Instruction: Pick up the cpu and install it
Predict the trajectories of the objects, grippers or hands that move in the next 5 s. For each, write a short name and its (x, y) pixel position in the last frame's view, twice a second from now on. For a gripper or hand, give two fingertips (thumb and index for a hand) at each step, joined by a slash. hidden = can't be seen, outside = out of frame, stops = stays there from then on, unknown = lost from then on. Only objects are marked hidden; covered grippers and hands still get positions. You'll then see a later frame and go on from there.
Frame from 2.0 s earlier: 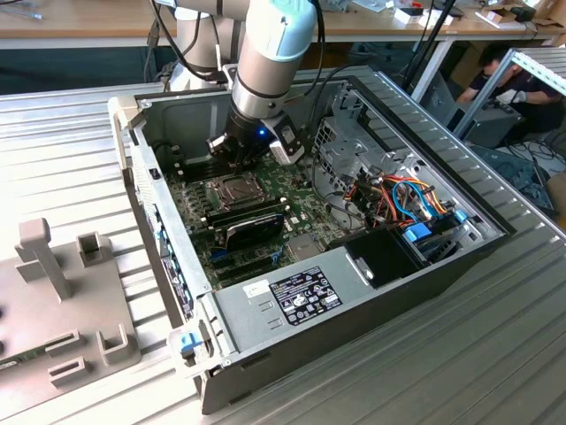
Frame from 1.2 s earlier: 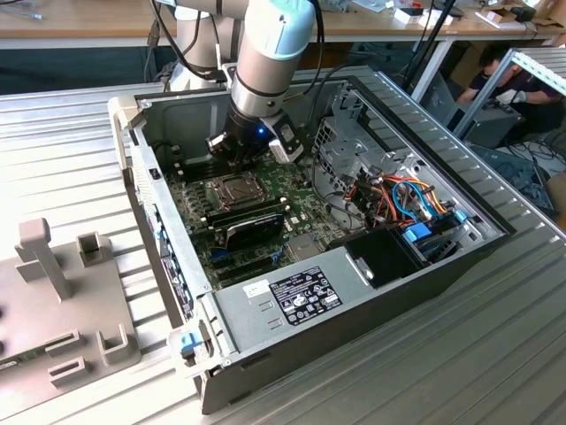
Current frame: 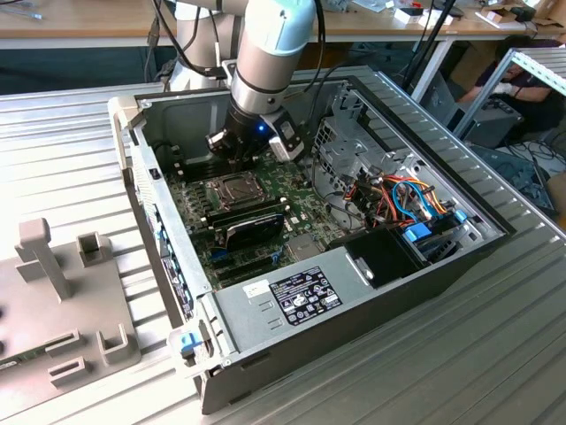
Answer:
gloved hand on the right: (494, 87)/(490, 91) (478, 91)/(472, 96) (468, 94)/(462, 99) stops
gripper: (236, 165)/(236, 165) (237, 164)/(237, 164) (239, 164)/(239, 165) (240, 160)/(240, 160) (241, 158)/(241, 158) (243, 162)/(243, 162) (248, 170)/(247, 170) (245, 171)/(245, 172) stops

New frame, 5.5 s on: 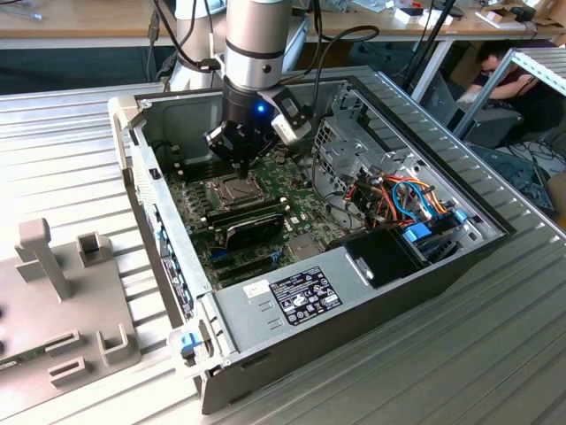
gloved hand on the right: (464, 96)/(458, 101) (472, 95)/(467, 100) (481, 94)/(475, 99) (489, 93)/(484, 98) (494, 94)/(490, 98) (497, 97)/(491, 100) (499, 100)/(493, 102) outside outside outside outside
gripper: (242, 173)/(242, 174) (242, 174)/(241, 174) (242, 173)/(241, 173) (242, 173)/(242, 173) (242, 173)/(242, 173) (242, 173)/(242, 173) (243, 174)/(242, 174) (244, 176)/(244, 176) (245, 179)/(245, 179) (247, 181)/(247, 181) (248, 183)/(248, 183)

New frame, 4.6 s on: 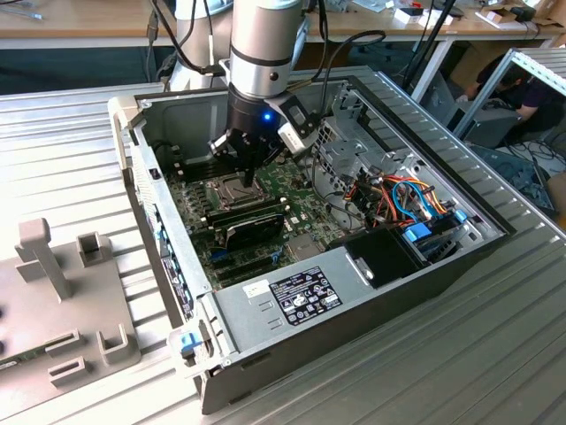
gripper: (247, 181)/(247, 182) (248, 184)/(248, 184) (249, 185)/(249, 185) (246, 186)/(246, 186) (242, 187)/(242, 187) (237, 188)/(237, 188) (235, 189)/(234, 189) (234, 189)/(234, 189) (234, 190)/(233, 190) (233, 193)/(232, 193) (231, 195)/(230, 196)

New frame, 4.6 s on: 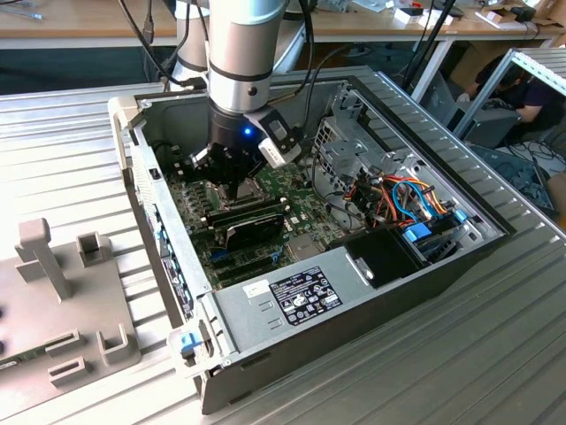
gloved hand on the left: (465, 97)/(460, 101) (465, 97)/(460, 101) (468, 97)/(462, 101) (471, 97)/(465, 100) (474, 94)/(468, 98) (473, 96)/(468, 100) (474, 94)/(470, 98) (476, 88)/(473, 94) (492, 84)/(488, 89) (503, 82)/(496, 86) (503, 82)/(497, 87)
gloved hand on the right: outside outside outside outside outside outside outside (496, 86)/(491, 90) (503, 88)/(499, 93) stops

